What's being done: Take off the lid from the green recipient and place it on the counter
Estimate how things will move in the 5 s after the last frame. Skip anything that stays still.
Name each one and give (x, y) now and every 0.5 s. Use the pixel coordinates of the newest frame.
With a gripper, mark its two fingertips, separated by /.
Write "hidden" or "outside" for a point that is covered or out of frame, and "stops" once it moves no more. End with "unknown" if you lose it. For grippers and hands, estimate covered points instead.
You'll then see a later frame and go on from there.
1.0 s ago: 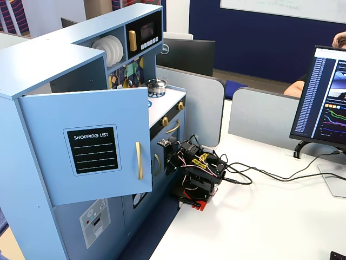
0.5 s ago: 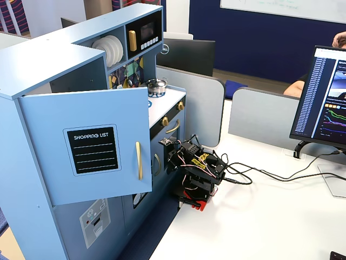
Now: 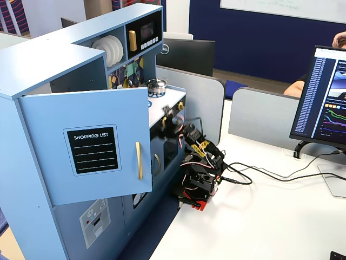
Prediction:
black robot gripper: (157, 138)/(159, 134) (146, 122)/(148, 116) (139, 112)/(141, 104) (137, 108)/(139, 102) (139, 106)/(141, 103) (145, 105)/(147, 102) (151, 104)/(154, 102) (155, 107)/(157, 105) (154, 111)/(158, 109) (152, 113)/(161, 110) (157, 125)/(165, 124)

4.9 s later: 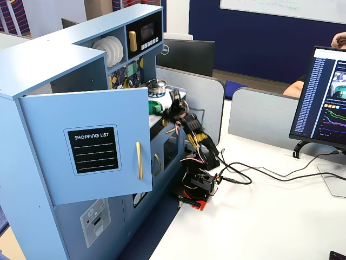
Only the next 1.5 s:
black robot gripper: (157, 114)/(166, 114) (157, 167)/(159, 165) (161, 172)/(163, 170) (165, 177)/(167, 175)

